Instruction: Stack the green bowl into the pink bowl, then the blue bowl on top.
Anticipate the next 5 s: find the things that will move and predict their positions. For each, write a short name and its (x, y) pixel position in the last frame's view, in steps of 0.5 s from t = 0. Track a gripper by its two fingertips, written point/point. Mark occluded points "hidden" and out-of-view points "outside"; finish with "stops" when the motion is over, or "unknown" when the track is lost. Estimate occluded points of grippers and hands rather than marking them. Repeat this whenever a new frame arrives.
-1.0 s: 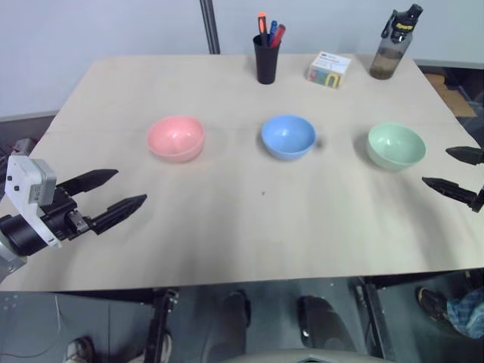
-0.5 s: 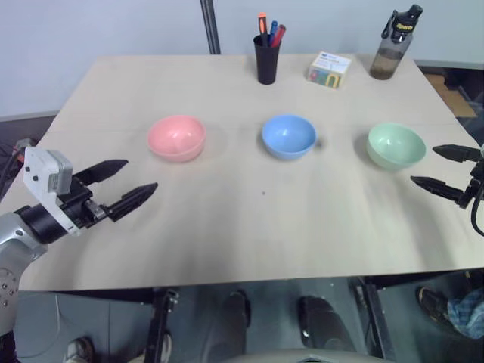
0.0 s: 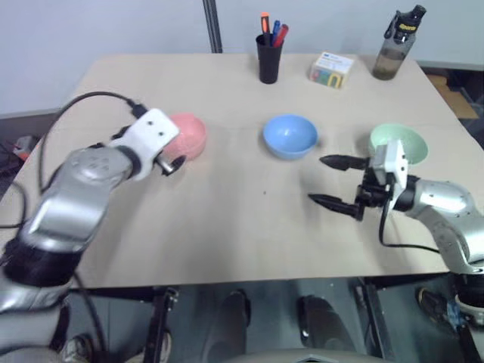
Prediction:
pink bowl: (176, 138) (168, 130) (225, 160) (259, 172) (268, 182) (274, 183) (274, 183) (274, 183) (273, 183) (270, 183) (268, 184)
green bowl: (396, 146) (396, 146) (396, 146) (394, 145) (389, 143) (387, 140) (353, 138) (276, 173) (272, 180) (270, 181) (268, 181)
blue bowl: (288, 137) (288, 137) (288, 137) (287, 137) (282, 136) (282, 136) (282, 136) (282, 136) (281, 136) (280, 131) (286, 120)
left gripper: (157, 135)/(185, 157) (180, 144)/(187, 149) (231, 182)/(237, 188) (253, 178)/(257, 204) (240, 149)/(254, 188) (207, 151)/(228, 186) (195, 148)/(218, 181) (186, 148)/(210, 178) (188, 154)/(211, 183) (185, 156)/(210, 186) (181, 158)/(207, 188)
right gripper: (319, 159)/(308, 195) (305, 161)/(293, 200) (320, 168)/(306, 203) (344, 155)/(325, 186) (374, 127)/(349, 154) (364, 145)/(358, 150) (337, 154)/(330, 160) (272, 181)/(263, 203) (280, 154)/(276, 191) (298, 131)/(297, 161) (293, 135)/(292, 151)

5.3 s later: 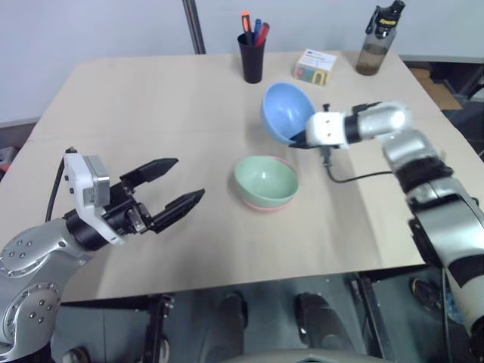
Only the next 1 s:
blue bowl: (289, 113) (275, 174) (275, 174)
left gripper: (178, 160)/(205, 190) (183, 157)/(208, 186) (168, 181)/(191, 213)
right gripper: (290, 138)/(288, 145) (274, 175)/(278, 201) (361, 163)/(353, 200)

